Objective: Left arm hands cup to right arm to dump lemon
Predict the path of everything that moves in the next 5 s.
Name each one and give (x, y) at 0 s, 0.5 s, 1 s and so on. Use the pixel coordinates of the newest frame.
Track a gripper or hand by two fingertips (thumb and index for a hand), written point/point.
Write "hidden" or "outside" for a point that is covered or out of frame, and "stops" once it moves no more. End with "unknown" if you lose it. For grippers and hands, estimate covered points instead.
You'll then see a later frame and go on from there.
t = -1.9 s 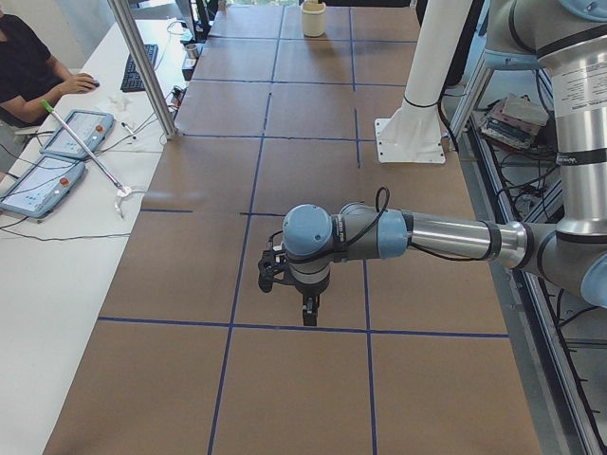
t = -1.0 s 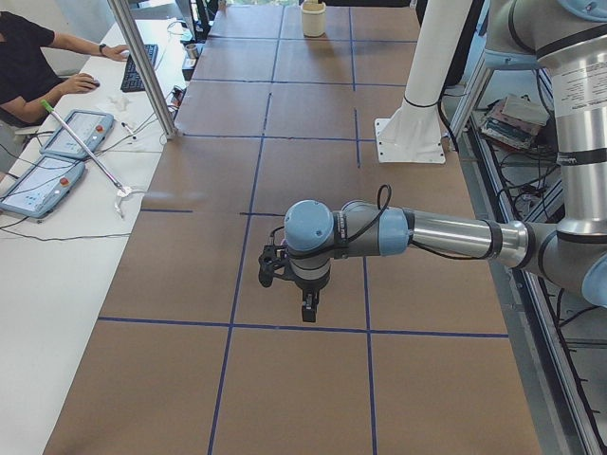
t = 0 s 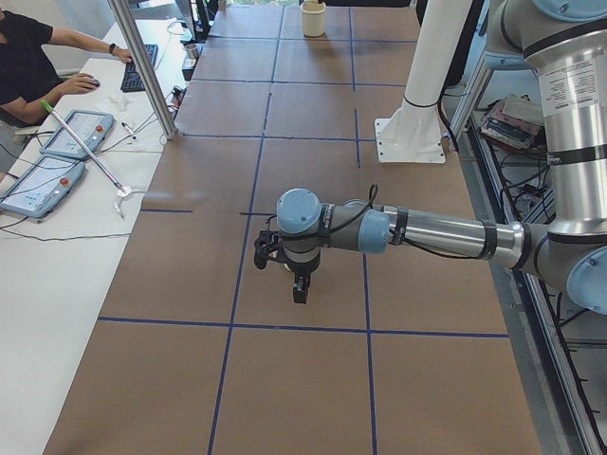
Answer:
white cup with handle: (294, 254) (294, 254) (294, 254) (294, 254) (294, 254) (287, 225) (281, 177) (276, 124) (274, 107) (283, 102) (292, 98)
human hand on the right: (126, 63)/(134, 60) (126, 63)/(134, 60) (126, 64)/(134, 61) (126, 64)/(134, 61) (126, 64)/(134, 61) (126, 64)/(134, 61) (126, 64)/(134, 61) (126, 64)/(134, 61) (123, 68)/(135, 65) (120, 72)/(135, 68) (117, 75)/(135, 70)
robot's left gripper: (301, 287)/(304, 257) (293, 267)/(295, 240) (290, 269)/(292, 243) (292, 272)/(294, 249) (295, 267)/(296, 256) (292, 239)/(292, 238) (275, 168)/(275, 167) (281, 122)/(280, 121) (277, 110)/(277, 110) (286, 104)/(286, 103) (299, 99)/(298, 98)
robot's right gripper: (321, 5)/outside (321, 5)/outside (321, 6)/outside (321, 6)/outside (321, 6)/outside (318, 12)/(315, 6) (296, 29)/(292, 22) (291, 47)/(284, 39) (305, 72)/(298, 62) (316, 89)/(309, 78) (316, 93)/(310, 80)

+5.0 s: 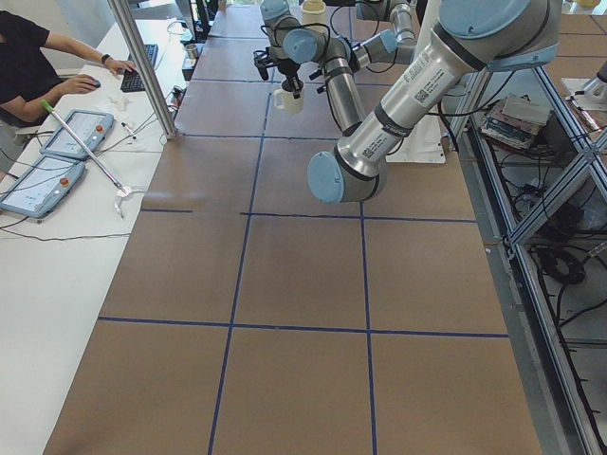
white cup with handle: (291, 98) (299, 96) (306, 94) (313, 93) (314, 91) (316, 90) (318, 89) (319, 88) hidden hidden hidden
robot's left gripper: (298, 99)/(298, 98) (308, 97)/(307, 97) (314, 96)/(313, 95) (319, 95)/(318, 94) (322, 92)/(321, 91) (323, 91)/(323, 90) (327, 91)/(323, 80) (323, 87)/(316, 68) (317, 93)/(309, 73) (315, 102)/(307, 83) (314, 107)/(306, 89)
robot's right gripper: (316, 93)/(310, 80) (318, 97)/(311, 83) (321, 100)/(314, 86) (321, 101)/(314, 87) (321, 101)/(314, 87) (320, 102)/(314, 88) (321, 103)/(314, 89) (319, 97)/(313, 84) (312, 76)/(308, 66) (310, 58)/(306, 51) (313, 44)/(309, 39)

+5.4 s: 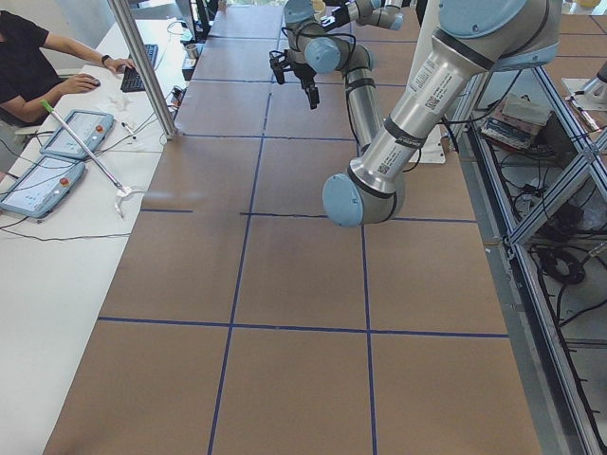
human hand on the right: (117, 74)/(134, 68) (117, 73)/(133, 66) (117, 72)/(132, 64) (95, 61)/(105, 52) (53, 42)/(54, 31) (11, 23)/(4, 10) (11, 23)/(3, 11) (11, 24)/(3, 11) (15, 31)/(8, 23) (23, 44)/(18, 45) (41, 60)/(41, 63)
robot's right gripper: (313, 35)/(309, 31) (303, 21)/(302, 21) (307, 5)/(309, 10) outside/(315, 4) outside/(314, 2) outside/(312, 1) outside outside outside outside outside

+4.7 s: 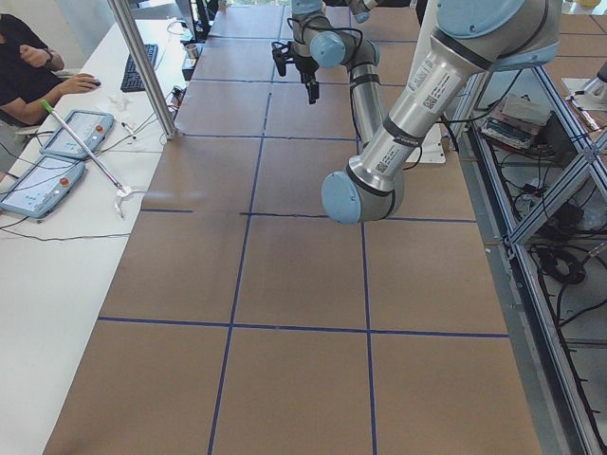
white cup with handle: hidden hidden (258, 21) (261, 48) (264, 76) (273, 85) stops
human hand on the right: (26, 49)/(22, 53) (50, 67)/(52, 69) (73, 83)/(81, 83) stops
robot's left gripper: (312, 104)/(305, 85) (312, 104)/(305, 85) (305, 101)/(298, 82) (289, 93)/(284, 74) (275, 83)/(270, 65) (273, 83)/(268, 67) (278, 89)/(272, 75) (279, 90)/(274, 78) (279, 90)/(275, 80) (278, 86)/(278, 84) (278, 82)/(278, 81)
robot's right gripper: outside outside/(274, 4) (257, 27)/(259, 33) (258, 69)/(259, 64) (268, 93)/(266, 82) (276, 99)/(274, 87) stops

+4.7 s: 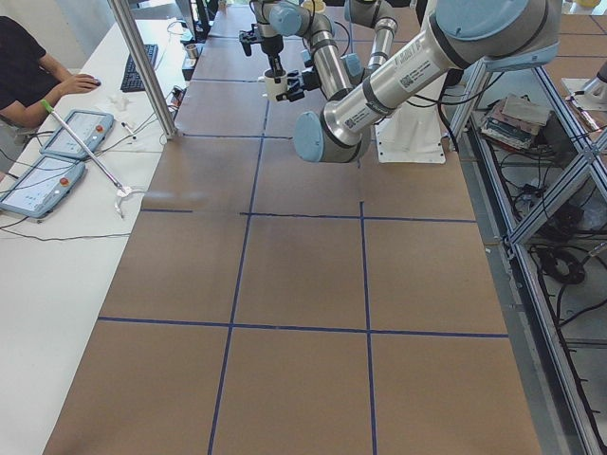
white cup with handle: (275, 86) (270, 82) (266, 79) (264, 95) (269, 135) (278, 179) (288, 223) (288, 239) (288, 254) (293, 256) (300, 254)
robot's left gripper: (279, 84)/(278, 82) (278, 80)/(278, 80) (272, 72)/(271, 71) (269, 94)/(268, 93) (263, 144)/(263, 143) (270, 199)/(270, 198) (288, 227)/(288, 226) (295, 248)/(296, 247) (292, 265)/(292, 264) (297, 258)/(297, 257) (304, 259)/(304, 257)
robot's right gripper: (276, 99)/(274, 87) (278, 102)/(276, 88) (281, 105)/(278, 91) (277, 103)/(274, 89) (268, 97)/(265, 84) (258, 80)/(255, 69) (266, 52)/(264, 40) (294, 30)/(292, 21) (307, 20)/(305, 12) stops

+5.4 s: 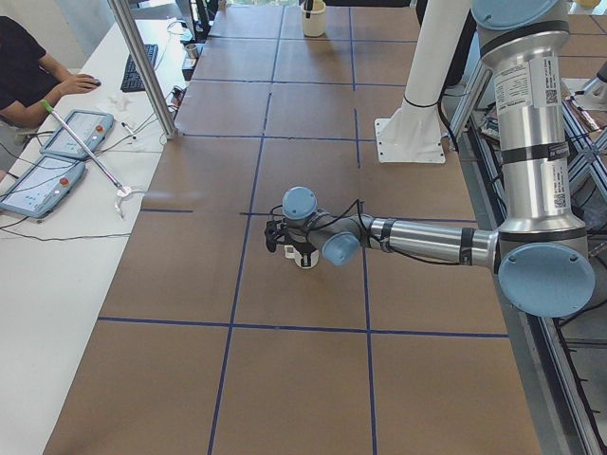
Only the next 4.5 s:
robot's left gripper: (307, 259)/(307, 256) (301, 260)/(300, 239) (288, 258)/(290, 229) (276, 287)/(282, 257) (273, 301)/(278, 267) (288, 314)/(292, 279) (301, 317)/(303, 282) (302, 316)/(304, 281) (303, 317)/(304, 283) (304, 320)/(306, 285)
robot's right gripper: (309, 19)/(307, 12) (309, 19)/(307, 12) (313, 16)/(313, 8) (324, 14)/(324, 7) (327, 10)/(326, 3) (329, 11)/(329, 3) (330, 8)/(329, 1) (335, 2)/outside stops

